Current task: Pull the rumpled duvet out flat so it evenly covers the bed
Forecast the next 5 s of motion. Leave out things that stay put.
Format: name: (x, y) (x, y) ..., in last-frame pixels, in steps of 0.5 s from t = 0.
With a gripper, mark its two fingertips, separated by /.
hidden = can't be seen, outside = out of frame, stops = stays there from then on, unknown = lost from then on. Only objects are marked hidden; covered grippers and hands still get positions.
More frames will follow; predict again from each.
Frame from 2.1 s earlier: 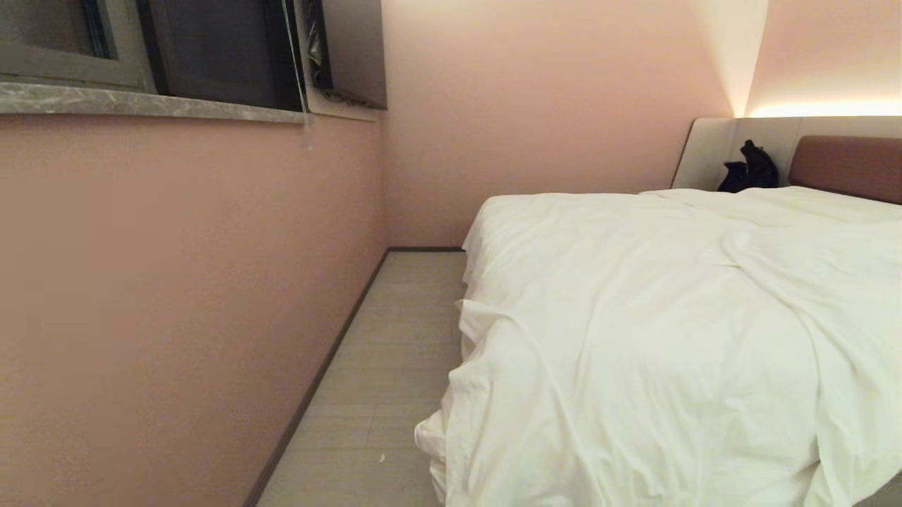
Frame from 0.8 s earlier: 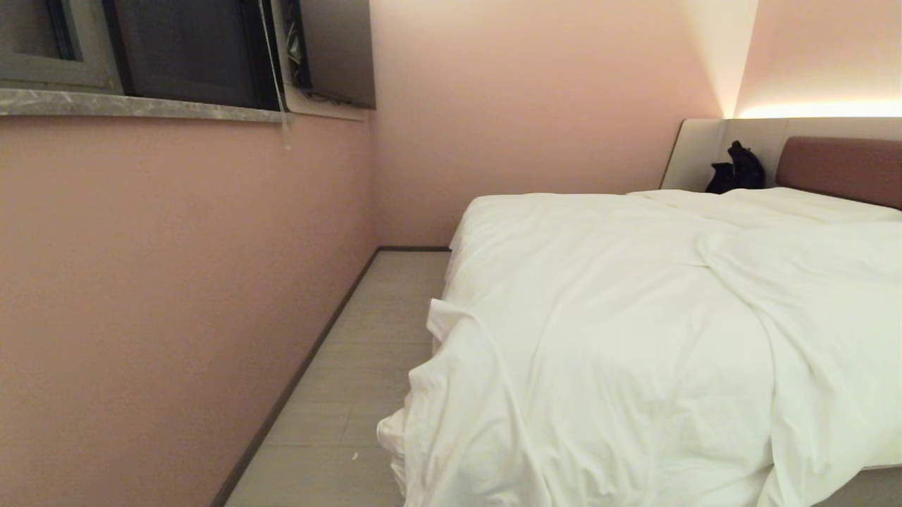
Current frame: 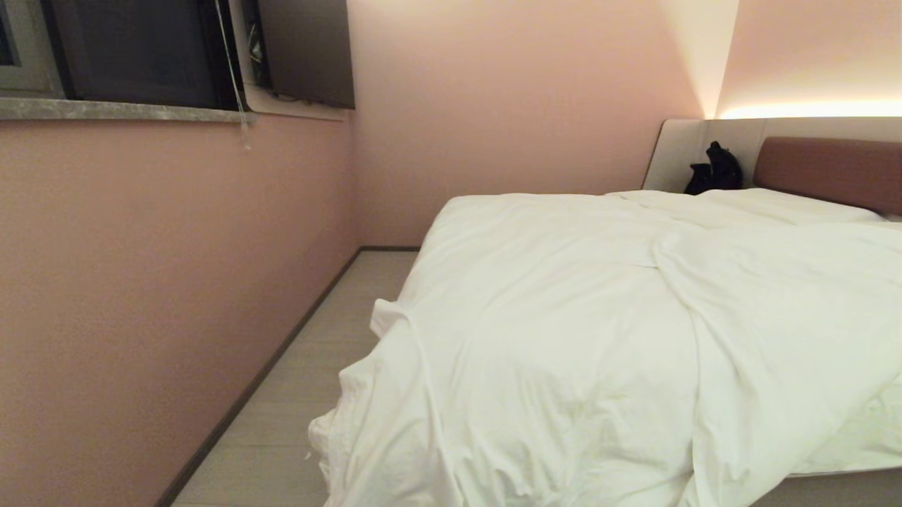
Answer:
white duvet: (602, 346) (575, 346) stops
robot's left gripper: outside outside outside outside outside (237, 307)/(238, 306) (308, 316)/(310, 316) (319, 331)/(320, 330) (317, 353)/(318, 353) (308, 359)/(310, 358) (313, 365)/(329, 360)

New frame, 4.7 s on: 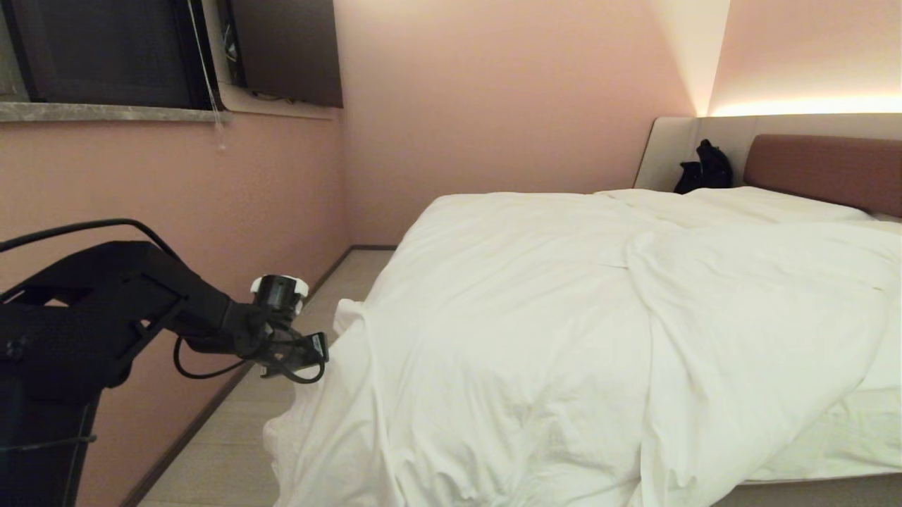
robot's left gripper: (312, 361)/(314, 361) (315, 363)/(344, 355) (317, 362)/(359, 351) (316, 364)/(363, 352) (319, 364)/(368, 352) (318, 364)/(369, 352) (317, 362)/(368, 350) (318, 363)/(369, 351) (318, 364)/(369, 353) (318, 362)/(369, 350) (318, 355)/(369, 343)

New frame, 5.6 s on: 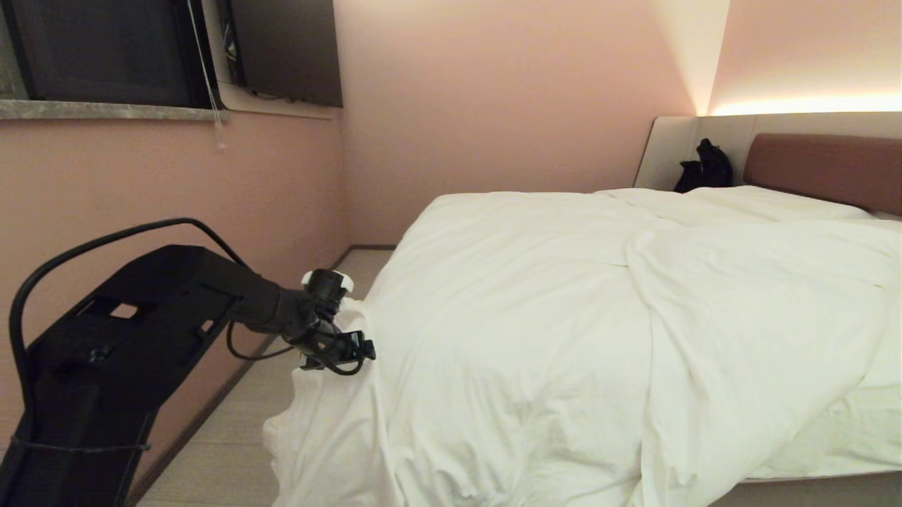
robot's left gripper: (322, 364)/(373, 355) (326, 362)/(378, 357) (339, 352)/(389, 346) (344, 357)/(394, 352) (345, 359)/(395, 355) (360, 358)/(382, 356) (370, 359)/(371, 358) (341, 360)/(342, 360) (301, 363)/(302, 363) (276, 358)/(277, 358) (291, 343)/(293, 342)

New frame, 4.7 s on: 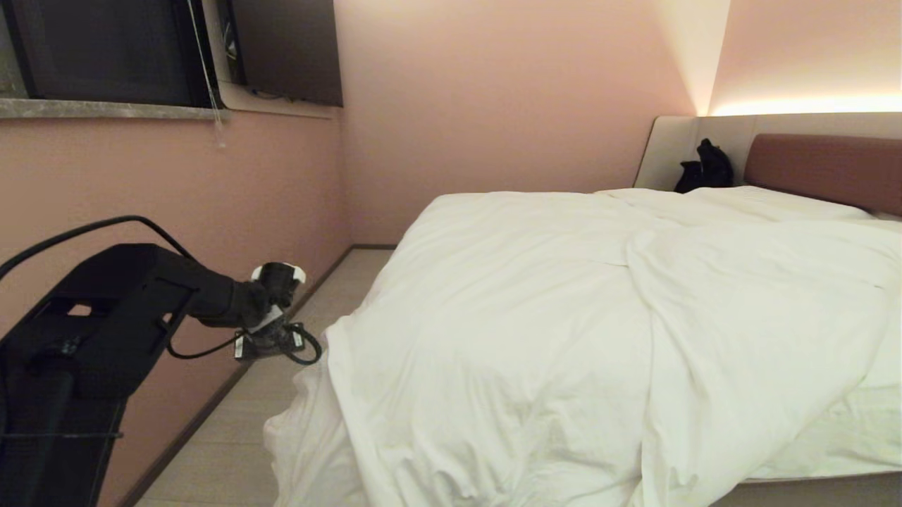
robot's left gripper: (276, 350)/(278, 349) (305, 338)/(307, 338) (322, 342)/(324, 341) (316, 352)/(338, 343) (308, 357)/(348, 343) (302, 359)/(349, 344) (309, 357)/(349, 344) (329, 352)/(330, 352) (325, 353)/(326, 352) (284, 355)/(286, 355) (245, 364)/(246, 363)

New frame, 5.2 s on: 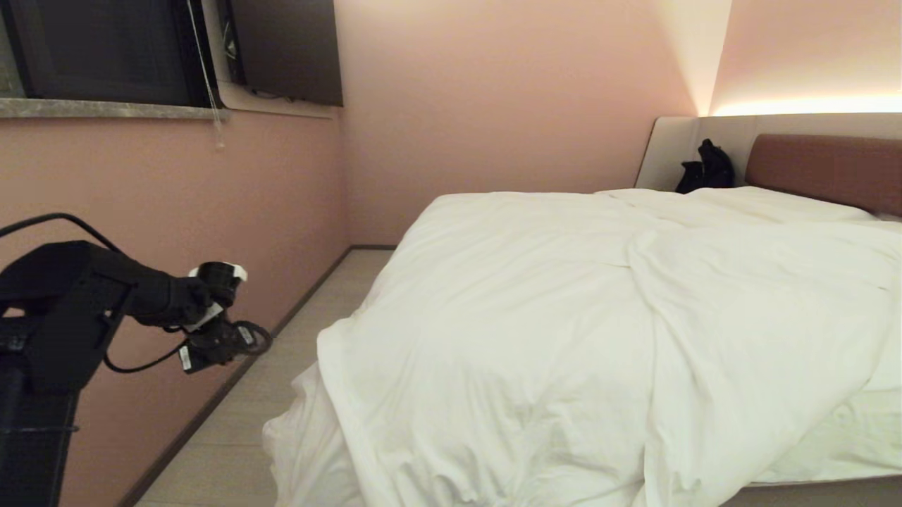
robot's left gripper: (228, 359)/(230, 358) (178, 345)/(179, 344) (164, 343)/(165, 343) (189, 353)/(190, 353) (209, 354)/(210, 354) (214, 369)/(214, 369) (206, 327)/(207, 327) (186, 263)/(187, 262) (185, 261)/(187, 260) (119, 279)/(121, 277) outside

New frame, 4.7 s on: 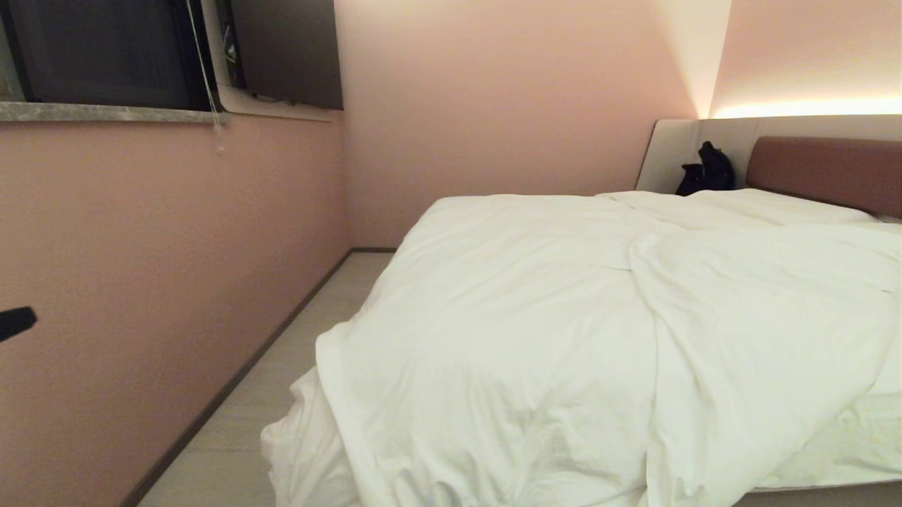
white duvet: (574, 349) (574, 349) (574, 349) (574, 349) (574, 349) (574, 349) (574, 349) (572, 349) (568, 349) (541, 349) (514, 349)
robot's left gripper: (37, 310)/(39, 309) outside outside outside outside outside outside outside outside outside outside

